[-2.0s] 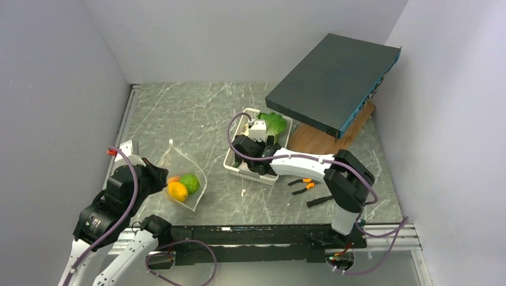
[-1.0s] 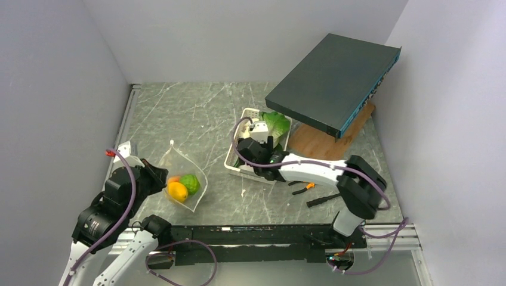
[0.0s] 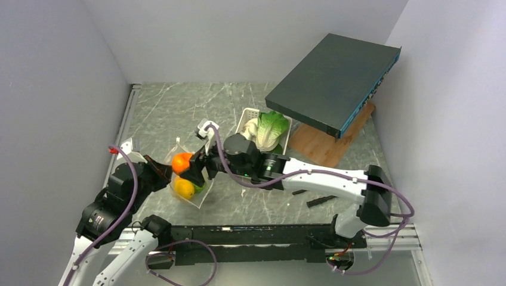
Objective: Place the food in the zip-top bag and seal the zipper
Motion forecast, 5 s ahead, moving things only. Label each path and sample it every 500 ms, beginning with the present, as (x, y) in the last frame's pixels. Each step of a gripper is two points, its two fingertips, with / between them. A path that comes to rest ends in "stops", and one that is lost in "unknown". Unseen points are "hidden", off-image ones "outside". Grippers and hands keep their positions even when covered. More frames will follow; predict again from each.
round orange fruit: (183, 164) (185, 171) (180, 171) (177, 172) stops
robot's right gripper: (181, 174)/(193, 157) (178, 167)/(197, 149) (193, 157)/(211, 138) (232, 159)/(253, 147) (253, 161)/(270, 161) (254, 168)/(270, 169) (261, 175)/(273, 176) (259, 165)/(267, 166) (221, 156)/(228, 154) (182, 168)/(189, 161) (182, 177)/(199, 162)

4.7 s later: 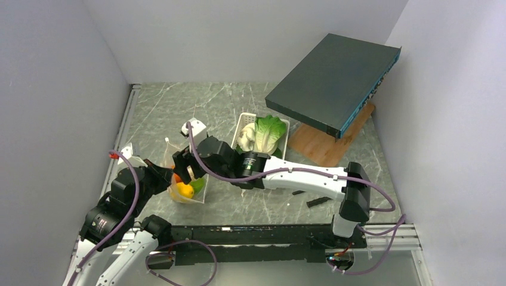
dark green avocado: (275, 153) (275, 153) (275, 153) (275, 153) (274, 153) (274, 153) (274, 153) hidden (250, 156) (235, 150) (207, 151)
green lettuce head: (270, 134) (270, 134) (270, 134) (270, 134) (270, 134) (269, 133) (268, 133) (268, 134) (268, 141) (266, 149) (266, 150)
robot's right gripper: (174, 170)/(191, 156) (197, 175)/(215, 161) (247, 155)/(261, 151) (257, 162)/(273, 156) (264, 162)/(280, 153) (264, 159)/(277, 151) (266, 159)/(277, 153) (264, 158)/(274, 153) (253, 162)/(265, 157) (238, 150)/(250, 144) (196, 160)/(205, 150)

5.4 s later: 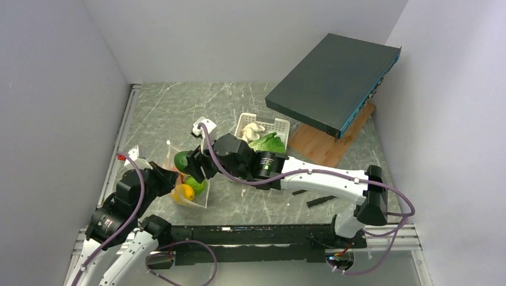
dark green avocado: (184, 161) (196, 185) (196, 187) (195, 189) stops
robot's right gripper: (184, 168)/(196, 156) (185, 166)/(200, 152) (219, 147)/(234, 140) (236, 152)/(239, 151) (239, 165)/(243, 165) (236, 169)/(242, 170) (235, 168)/(239, 168) (242, 164)/(243, 164) (236, 166)/(244, 167) (232, 162)/(240, 164) (243, 161)/(244, 162)

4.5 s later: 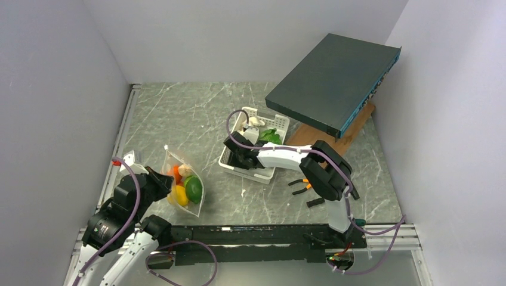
long green chili pepper: hidden hidden (244, 153) hidden hidden (242, 143) (228, 141) (206, 154) (184, 170) stops
green lettuce head: (265, 145) (270, 142) (274, 141) (273, 140) (273, 140) (274, 139) (268, 144) stops
robot's right gripper: (232, 162)/(240, 164) (245, 161)/(245, 161) (249, 156)/(251, 156) (241, 163)/(251, 165) (244, 160)/(248, 160) (244, 151)/(248, 151) (233, 149)/(237, 149) (199, 169)/(202, 166) (196, 183)/(199, 181) (207, 184)/(210, 182) (199, 178)/(203, 176)

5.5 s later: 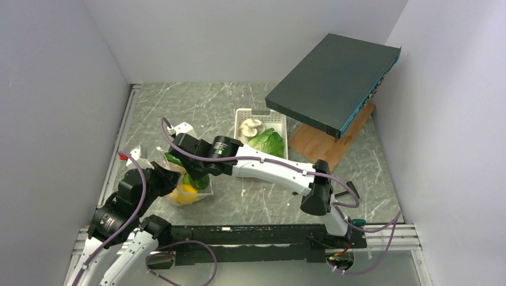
clear zip-top bag: (187, 178) (188, 178) (189, 179) (186, 182) (186, 185) (186, 186) (191, 186) (196, 186) (199, 187) stops
round orange fruit: hidden (178, 173) (178, 173) (178, 173) (177, 174) (180, 174) (191, 171) (203, 167) (208, 167) (209, 171) (208, 174)
dark green avocado: (199, 179) (199, 185) (198, 184) (195, 190) (193, 191) (192, 192) (196, 193) (200, 194) stops
long green chili pepper: (183, 167) (187, 181) (186, 179) (185, 187) (184, 187) (183, 188) (184, 189) (186, 191) stops
yellow mango: (186, 194) (182, 194) (182, 194) (179, 195) (179, 196) (179, 196) (181, 192) (183, 188) (185, 186) (188, 185) (190, 184)
bumpy light green fruit: (193, 181) hidden hidden hidden hidden hidden hidden (210, 187) stops
robot's left gripper: (179, 173)/(179, 173) (176, 173)/(176, 173) (176, 174)/(176, 174) (172, 174)/(178, 171) (164, 159)/(180, 154) (177, 150)/(178, 150) (194, 151)/(194, 151) (206, 168)/(206, 168) (206, 172)/(206, 172) (203, 171)/(204, 173) (194, 163)/(199, 167)
robot's right gripper: (192, 174)/(196, 171) (188, 179)/(202, 168) (196, 164)/(206, 154) (193, 172)/(193, 171) (192, 173)/(192, 173) (191, 173)/(192, 171) (203, 163)/(209, 154) (210, 179)/(213, 159) (207, 175)/(207, 166) (206, 172)/(206, 172) (206, 169)/(206, 169)

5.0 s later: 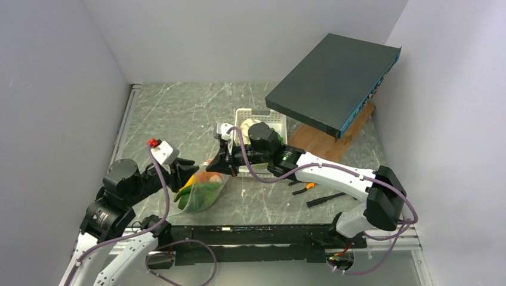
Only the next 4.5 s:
robot's left gripper: (194, 162)/(198, 166) (205, 160)/(211, 169) (209, 168)/(211, 172) (208, 170)/(210, 174) (208, 170)/(208, 171) (207, 172)/(207, 172) stops
robot's right gripper: (206, 169)/(206, 169) (208, 175)/(208, 175) (208, 176)/(208, 176) (209, 177)/(209, 177) (208, 173)/(208, 173) (211, 168)/(211, 168) (209, 177)/(208, 168) (211, 178)/(210, 170) (209, 174)/(209, 171) (208, 173)/(208, 173)

